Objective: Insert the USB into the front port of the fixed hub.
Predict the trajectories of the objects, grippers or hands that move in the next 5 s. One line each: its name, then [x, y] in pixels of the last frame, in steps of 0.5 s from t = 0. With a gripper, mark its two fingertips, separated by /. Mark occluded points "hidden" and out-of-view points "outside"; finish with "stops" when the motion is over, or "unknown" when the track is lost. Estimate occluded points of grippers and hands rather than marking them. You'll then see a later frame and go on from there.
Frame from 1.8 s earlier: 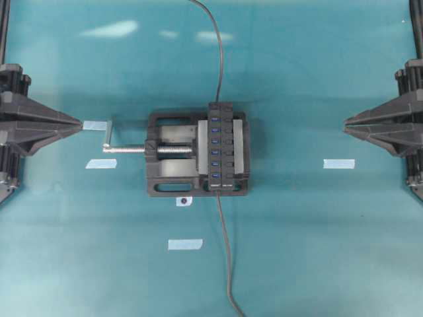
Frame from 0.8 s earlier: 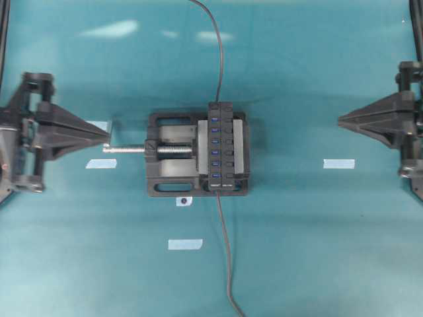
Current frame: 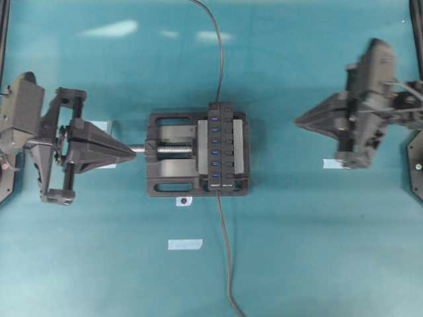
right gripper: [295, 120]/[295, 124] [273, 111]/[273, 114] [252, 108]/[252, 110] [233, 100]/[233, 104] [230, 99]/[231, 103] [227, 98]/[228, 101] [226, 95]/[225, 103] [230, 84]/[221, 113] [219, 85]/[210, 117] [215, 90]/[208, 114] [214, 95]/[209, 110]

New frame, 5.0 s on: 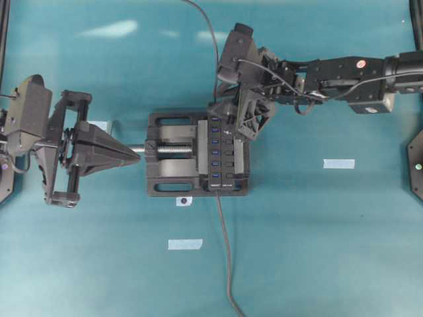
black USB plug: [215, 106] [215, 106] [215, 106] [217, 112] [217, 138] [217, 150] [217, 160] [217, 167] [216, 170] [215, 170] [214, 167]
left gripper: [140, 157]/[140, 160] [140, 157]/[140, 160] [139, 157]/[139, 160] [137, 156]/[137, 160] [131, 154]/[131, 158] [127, 154]/[127, 158] [123, 154]/[123, 158] [121, 153]/[121, 157] [121, 153]/[121, 157] [121, 153]/[121, 157] [117, 153]/[117, 157]
right gripper: [214, 94]/[209, 110] [212, 100]/[209, 109] [211, 104]/[209, 108] [213, 111]/[211, 115] [213, 138]/[211, 142] [213, 150]/[211, 154] [212, 160]/[211, 164] [211, 166]/[211, 170] [210, 169]/[210, 173] [210, 170]/[210, 173] [209, 165]/[208, 169]

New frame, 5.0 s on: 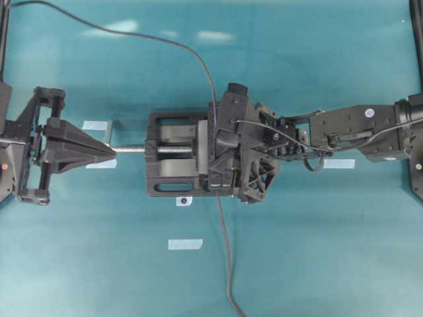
left gripper: [116, 153]/[116, 157] [115, 151]/[115, 155] [113, 150]/[113, 154] [111, 149]/[111, 153] [110, 148]/[110, 152] [110, 148]/[110, 152] [110, 148]/[110, 152] [110, 147]/[110, 151] [103, 147]/[103, 151] [95, 146]/[95, 150] [87, 145]/[87, 149]
right gripper: [209, 165]/[208, 168] [208, 164]/[208, 168] [208, 165]/[207, 169] [207, 169]/[206, 172] [208, 172]/[208, 175] [209, 172]/[208, 176] [209, 172]/[208, 175] [209, 172]/[208, 175] [210, 166]/[210, 176] [211, 159]/[211, 176] [212, 153]/[213, 177]

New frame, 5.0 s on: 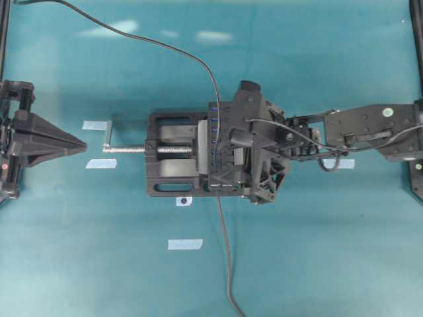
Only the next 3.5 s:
left gripper: [87, 145]/[87, 149] [83, 147]/[83, 150] [78, 147]/[78, 151] [73, 147]/[73, 151] stops
right gripper: [212, 152]/[213, 177] [228, 148]/[226, 175] [242, 145]/[239, 173] [249, 145]/[247, 173] [250, 151]/[249, 180] [251, 158]/[251, 186] [253, 161]/[253, 189] [255, 162]/[254, 189]

